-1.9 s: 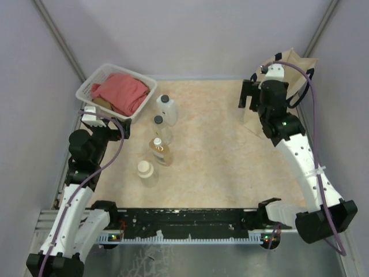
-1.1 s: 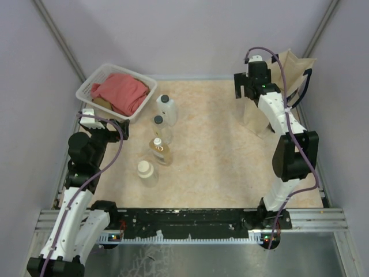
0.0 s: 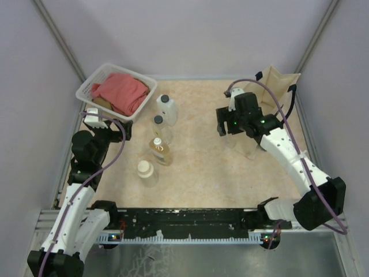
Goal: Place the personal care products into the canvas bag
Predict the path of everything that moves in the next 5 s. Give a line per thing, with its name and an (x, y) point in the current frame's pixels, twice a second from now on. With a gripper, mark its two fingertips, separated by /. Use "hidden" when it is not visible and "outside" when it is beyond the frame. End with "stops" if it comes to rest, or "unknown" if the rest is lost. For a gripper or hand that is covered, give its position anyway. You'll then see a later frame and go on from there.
beige canvas bag: (262, 111) (224, 125) (209, 131) (209, 132) (209, 132) (209, 132) (210, 131) (215, 129) (227, 124) (216, 121) (209, 121)
robot's right gripper: (218, 129)/(233, 125) (191, 158)/(204, 149) (208, 152)/(227, 142) (199, 153)/(216, 140) (196, 148)/(216, 136) (204, 140)/(226, 130) (210, 136)/(232, 126) (231, 126)/(232, 126) (246, 115)/(247, 115) (228, 113)/(228, 113) (223, 125)/(224, 125)

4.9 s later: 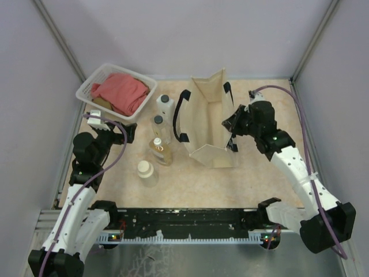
beige canvas bag: (208, 121) (212, 126) (215, 126) (216, 127) (216, 127) stops
white bottle with dark cap: (167, 110) (167, 110) (167, 110) (167, 110) (167, 110) (167, 110) (169, 111) (171, 112) (172, 113) (173, 110) (175, 95)
robot's left gripper: (118, 122)/(136, 124) (132, 105)/(149, 109) (144, 87)/(159, 92) (150, 82)/(162, 87) (154, 91)/(163, 102) (158, 97)/(163, 112) (164, 95)/(168, 112) (170, 98)/(173, 114) (171, 100)/(174, 113) (170, 99)/(176, 111) (166, 77)/(176, 87)
robot's right gripper: (223, 122)/(224, 123) (226, 128)/(226, 129) (227, 129)/(227, 129) (227, 129)/(228, 129) stops

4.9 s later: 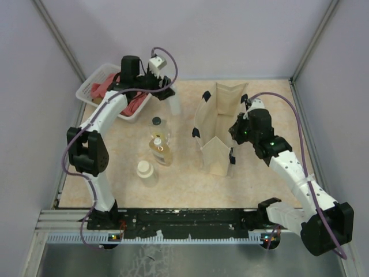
white bottle with dark cap: (172, 97) (200, 84) (213, 97) (226, 111) (228, 120) (227, 122) (226, 125) stops
robot's left gripper: (166, 83)/(175, 92) (193, 65)/(200, 82) (222, 87)/(227, 103) (229, 98)/(236, 113) (227, 107)/(236, 119) (228, 105)/(237, 117) (223, 107)/(233, 122) (221, 78)/(234, 98) (161, 90)/(182, 103) (127, 98)/(147, 96) (133, 113)/(148, 100)
robot's right gripper: (230, 129)/(231, 129) (230, 130)/(231, 130) (230, 130)/(230, 130) (233, 134)/(233, 134) (234, 134)/(234, 134) (233, 135)/(236, 135) (230, 135)/(240, 136) (230, 135)/(241, 135) (228, 134)/(244, 134) stops

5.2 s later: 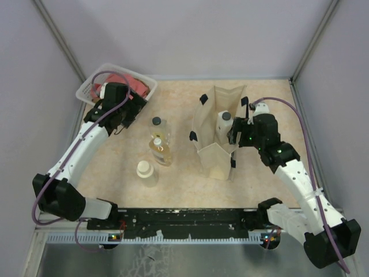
clear bottle with dark cap: (160, 130) (160, 130) (160, 130) (168, 126) (167, 125) (163, 117) (164, 117) (163, 118) (163, 119) (163, 119) (183, 107)
robot's left gripper: (134, 118)/(146, 102) (143, 128)/(151, 110) (148, 131)/(157, 114) (156, 120)/(159, 114) (153, 119)/(158, 111) (152, 110)/(159, 104) (158, 103)/(166, 101) (158, 103)/(168, 104) (155, 107)/(170, 109) (157, 112)/(166, 114) (157, 87)/(166, 89)

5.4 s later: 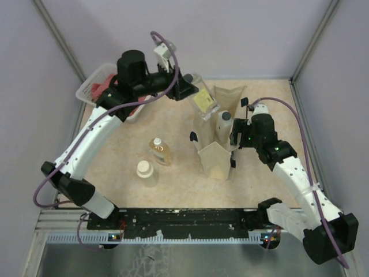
clear bottle with dark cap: (202, 97) (211, 114) (214, 122) stops
robot's left gripper: (190, 83)/(197, 88) (202, 100)/(211, 105) (212, 113)/(221, 119) (211, 104)/(220, 109) (210, 108)/(221, 114) (202, 96)/(222, 105) (155, 119)/(178, 125) (140, 142)/(162, 138) (149, 151)/(167, 138) (150, 158)/(163, 142) (155, 151)/(163, 142)

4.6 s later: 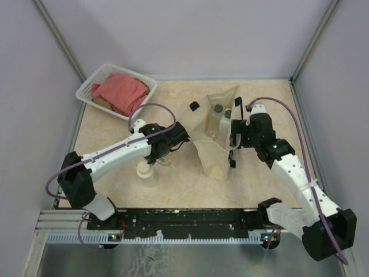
amber bottle with white cap: (161, 152) (162, 151) (168, 149) hidden (201, 117) (202, 126) (208, 130) hidden (217, 134) (219, 135) (222, 137)
robot's left gripper: (152, 155)/(164, 142) (155, 151)/(163, 142) (165, 140)/(177, 140) (158, 110)/(172, 113) (189, 99)/(200, 105) (203, 114)/(213, 120) (210, 121)/(219, 127) (211, 118)/(220, 125) (207, 110)/(224, 121) (174, 103)/(196, 111) (134, 155)/(156, 150)

